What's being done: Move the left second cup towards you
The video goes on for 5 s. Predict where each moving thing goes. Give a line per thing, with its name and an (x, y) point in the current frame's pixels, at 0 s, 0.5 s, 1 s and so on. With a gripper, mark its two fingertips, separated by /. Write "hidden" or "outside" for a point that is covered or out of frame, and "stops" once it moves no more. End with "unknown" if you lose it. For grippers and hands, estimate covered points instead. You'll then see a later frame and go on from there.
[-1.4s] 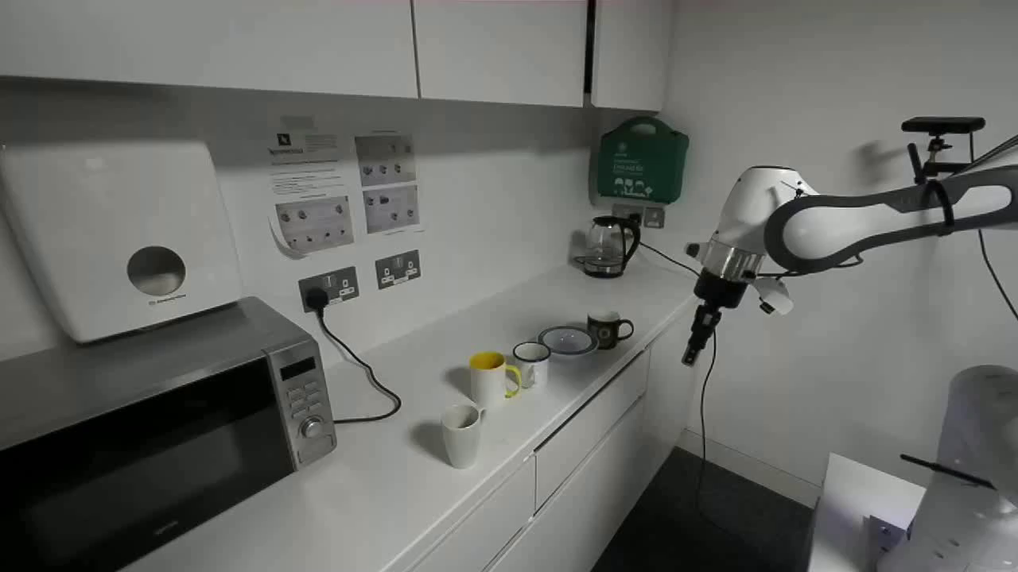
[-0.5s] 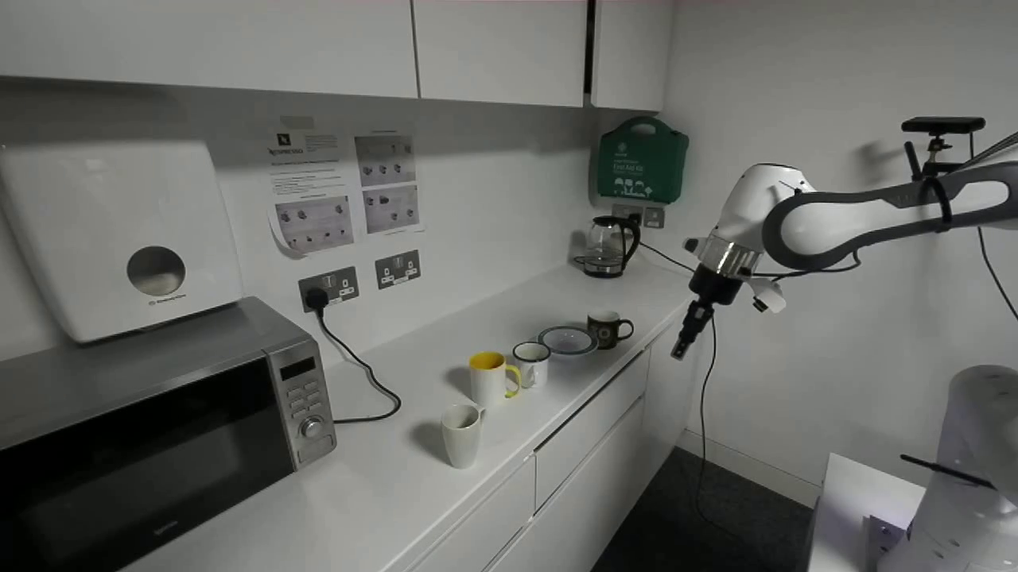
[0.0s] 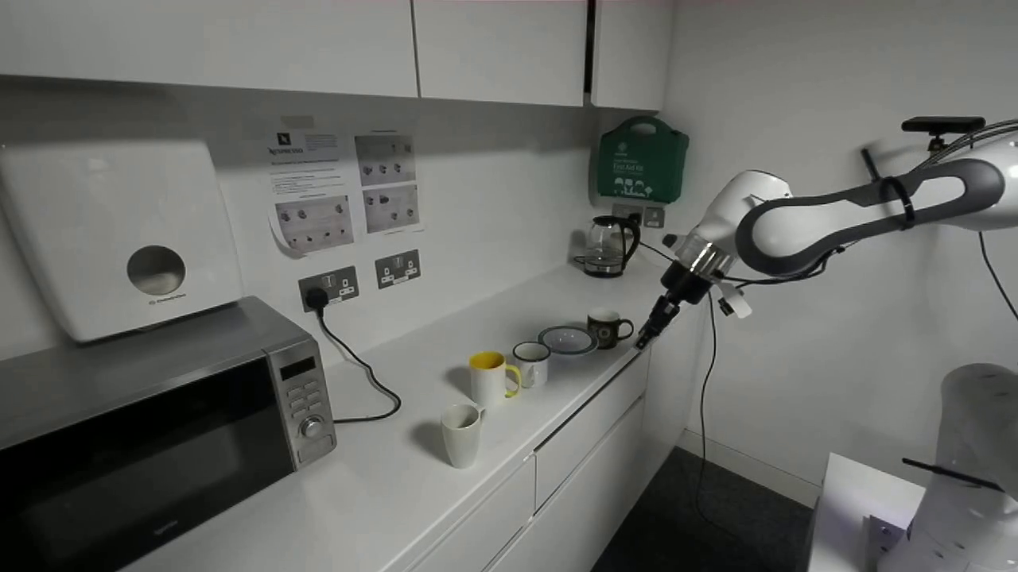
gripper: (641, 337)/(635, 349) (595, 330)/(589, 343) (553, 329)/(543, 338) (536, 341)/(529, 355) (541, 345)/(539, 359) (536, 350)/(534, 362) stops

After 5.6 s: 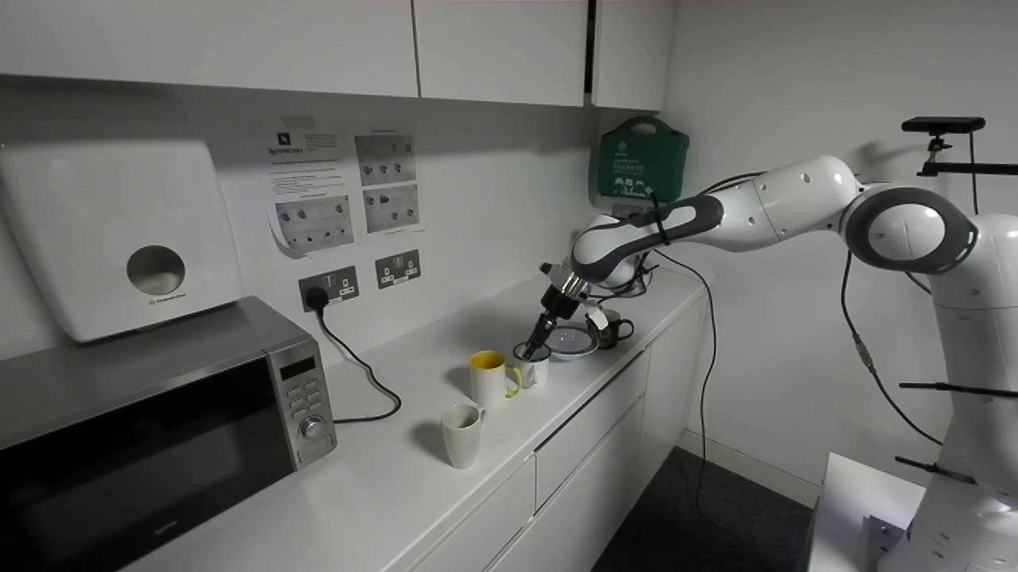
gripper: (529, 348)/(525, 360) (526, 355)/(522, 367) (523, 363)/(519, 375) (517, 364)/(514, 376) (507, 364)/(504, 378) (506, 367)/(504, 382) (504, 368)/(503, 385) (503, 370)/(502, 386) (503, 372)/(503, 388) (498, 379)/(498, 387) (497, 381)/(497, 384)

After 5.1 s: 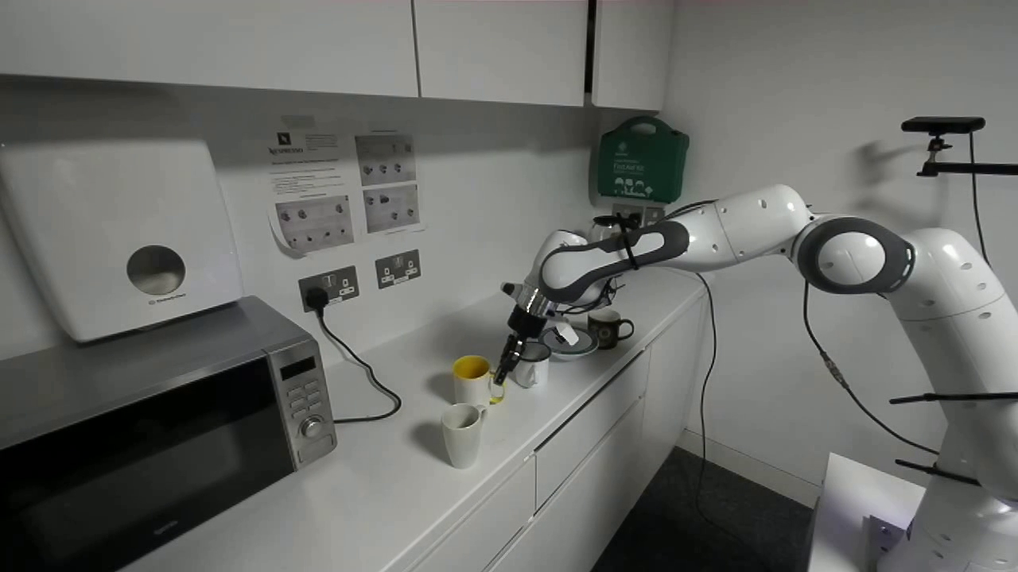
white and yellow mug: (476, 384) (477, 384) (481, 385) (488, 386) (493, 389) (504, 391) (512, 391) (514, 392) stops
gripper: (498, 381)/(497, 384) (498, 381)/(498, 384) (501, 381)/(501, 383) (509, 383)/(509, 385) (515, 387)/(515, 389) (525, 387)/(525, 389) (534, 387)/(534, 389) (537, 389)/(537, 391) (542, 389)/(542, 391) (544, 387)/(545, 391) (547, 376)/(550, 384)

